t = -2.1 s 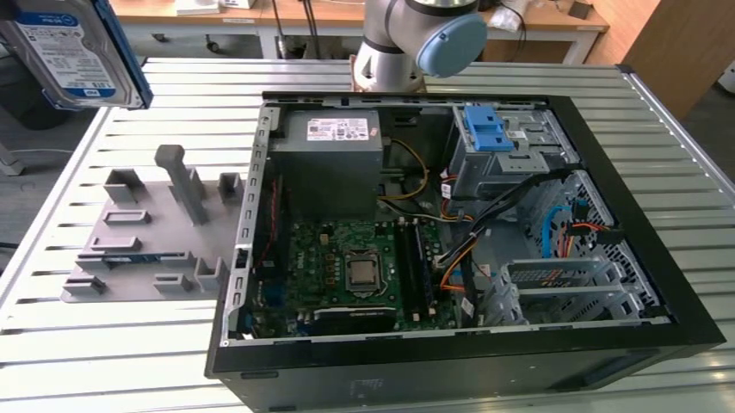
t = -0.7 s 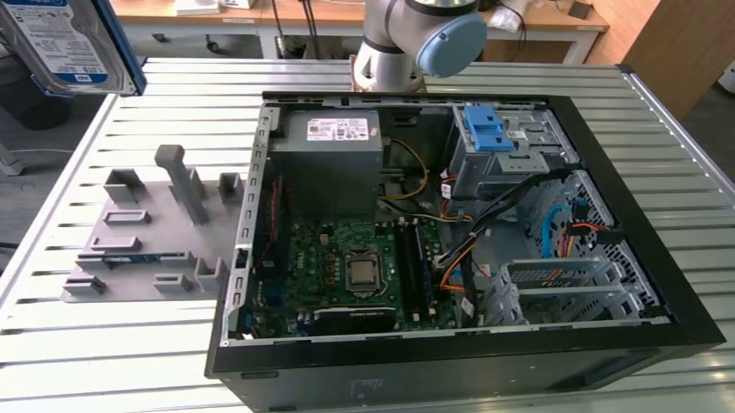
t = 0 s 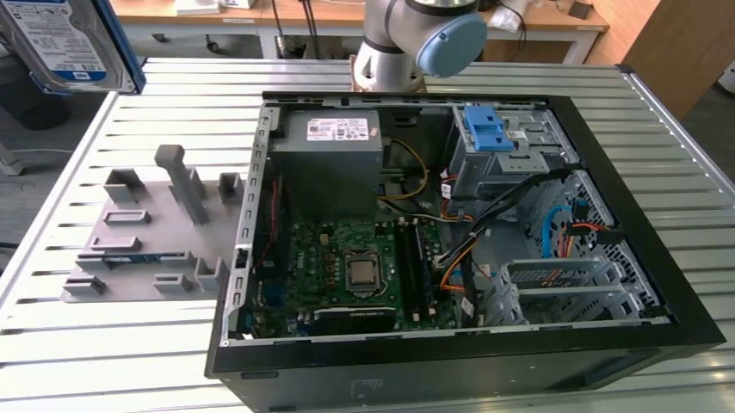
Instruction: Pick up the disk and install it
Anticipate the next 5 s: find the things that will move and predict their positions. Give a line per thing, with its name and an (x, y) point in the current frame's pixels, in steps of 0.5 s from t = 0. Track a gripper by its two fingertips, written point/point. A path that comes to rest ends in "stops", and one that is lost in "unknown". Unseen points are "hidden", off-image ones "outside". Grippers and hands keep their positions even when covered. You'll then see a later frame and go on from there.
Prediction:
hard disk in blue caddy: (56, 26) (55, 29) (56, 31) (61, 34) (66, 38) (71, 41) (79, 45) (88, 48) (98, 51) (108, 54) (117, 57)
gripper: outside outside outside outside outside outside/(2, 13) (25, 2)/(10, 17) (33, 5)/(18, 20) (41, 8)/(26, 23) (50, 11)/(35, 27) (61, 14)/(47, 29)

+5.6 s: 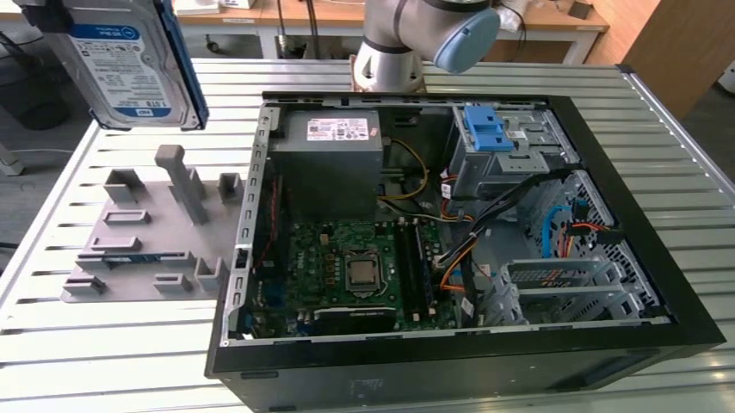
hard disk in blue caddy: (129, 61) (139, 64) (149, 67) (160, 69) (170, 72) (181, 76) (193, 78) (206, 79) (217, 80) (226, 80) (240, 80)
gripper: (73, 17)/(60, 33) (83, 20)/(70, 37) (93, 23)/(81, 40) (104, 26)/(92, 43) (116, 30)/(104, 47) (128, 33)/(117, 50) (142, 35)/(131, 53) (155, 37)/(146, 55) (167, 37)/(158, 55) (177, 38)/(168, 56) (187, 38)/(179, 56)

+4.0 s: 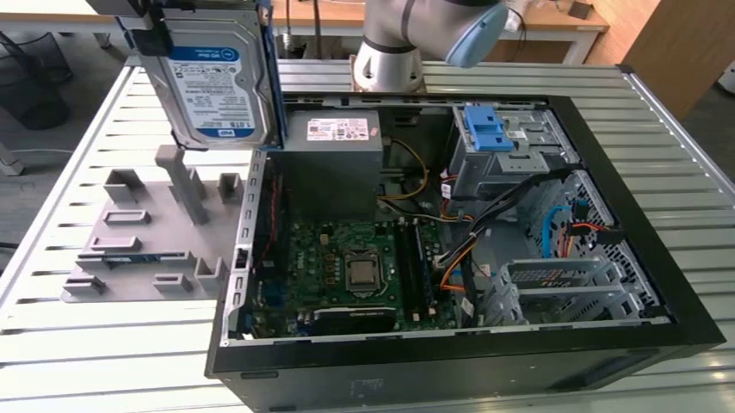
hard disk in blue caddy: (217, 80) (226, 80) (240, 80) (256, 80) (275, 81) (291, 82) (297, 82) (303, 83) (307, 85) (315, 87) (327, 89)
gripper: (167, 37)/(158, 55) (177, 38)/(168, 56) (187, 38)/(179, 56) (208, 39)/(202, 57) (229, 40)/(223, 58) (249, 41)/(244, 58) (264, 42)/(260, 59) (265, 42)/(261, 59) (264, 44)/(261, 62) (270, 49)/(266, 67) (286, 50)/(283, 68)

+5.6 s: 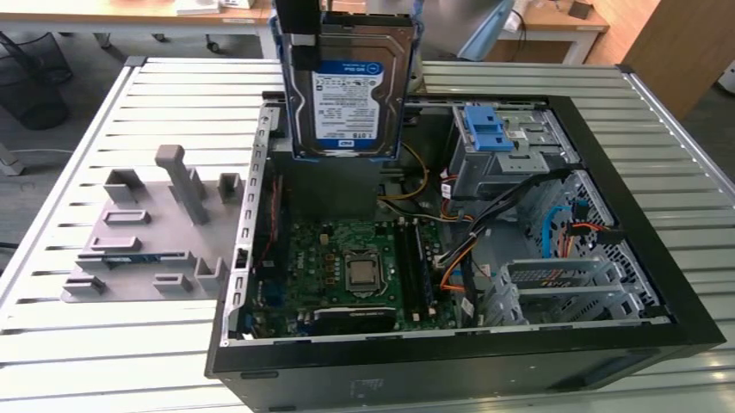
hard disk in blue caddy: (348, 89) (366, 89) (380, 90) (388, 90) (391, 92) (392, 93) (393, 95) (394, 96) (395, 99) (398, 106) (403, 111)
gripper: (308, 51)/(306, 69) (327, 51)/(327, 69) (343, 51)/(343, 69) (353, 51)/(354, 69) (354, 51)/(355, 69) (354, 51)/(355, 69) (354, 51)/(355, 69) (356, 53)/(357, 71) (356, 61)/(357, 80) (357, 69)/(358, 89) (364, 71)/(366, 91)

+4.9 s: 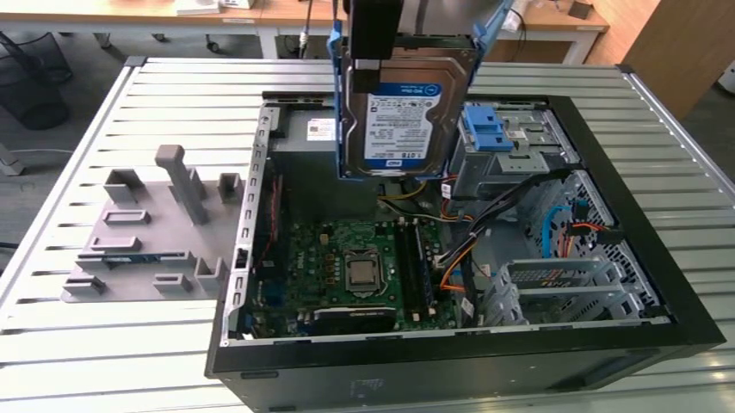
hard disk in blue caddy: (401, 110) (412, 112) (419, 118) (421, 128) (424, 138) (426, 148) (431, 157) (444, 163) (457, 169) (462, 181) (468, 192)
gripper: (362, 71)/(364, 90) (375, 72)/(377, 92) (381, 77)/(383, 97) (383, 89)/(385, 110) (384, 99)/(387, 121) (385, 109)/(388, 132) (387, 118)/(390, 143) (403, 123)/(407, 147) (416, 128)/(420, 153) (420, 142)/(425, 168) (425, 153)/(431, 181)

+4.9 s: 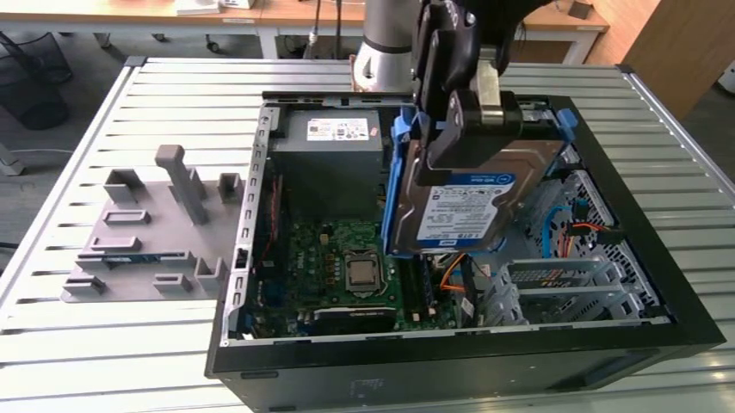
hard disk in blue caddy: (466, 192) (475, 196) (483, 201) (490, 206) (500, 210) (512, 212) (527, 213) (542, 213) (555, 212) (568, 214) (581, 216)
gripper: (424, 152)/(429, 179) (433, 157)/(439, 186) (440, 162)/(446, 190) (447, 168)/(454, 198) (458, 172)/(466, 201) (471, 173)/(480, 202) (487, 174)/(497, 203) (502, 174)/(513, 203) (518, 174)/(529, 203) (534, 175)/(546, 203) (545, 178)/(558, 206)

